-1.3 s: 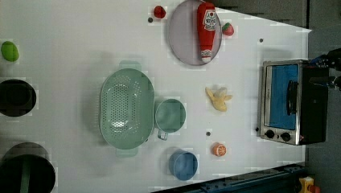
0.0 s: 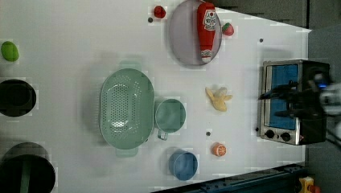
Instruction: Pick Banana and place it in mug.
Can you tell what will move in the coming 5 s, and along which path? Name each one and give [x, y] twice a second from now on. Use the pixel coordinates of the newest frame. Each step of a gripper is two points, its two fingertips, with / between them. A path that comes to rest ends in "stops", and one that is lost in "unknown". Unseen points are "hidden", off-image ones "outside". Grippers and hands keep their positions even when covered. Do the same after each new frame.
peeled toy banana: [218, 99] [218, 99] [218, 99] [218, 99] [218, 99] [218, 95] [241, 107] [271, 97] [245, 102] [196, 115] [179, 117]
black robot gripper: [258, 98]/[274, 114] [235, 96]/[251, 107] [217, 96]/[233, 105] [207, 98]/[222, 106] [208, 98]/[221, 105] [211, 95]/[220, 100] [233, 107]/[244, 112] [263, 96]/[276, 103] [237, 100]/[250, 109] [188, 113]/[200, 122] [184, 112]/[198, 123]

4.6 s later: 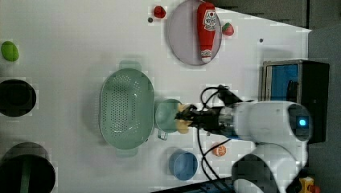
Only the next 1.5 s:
peeled toy banana: [184, 118] [178, 117] [171, 115] [166, 114]
black robot gripper: [175, 117]/[188, 126] [187, 110]/[202, 122] [200, 102]/[217, 117] [211, 96]/[230, 114]

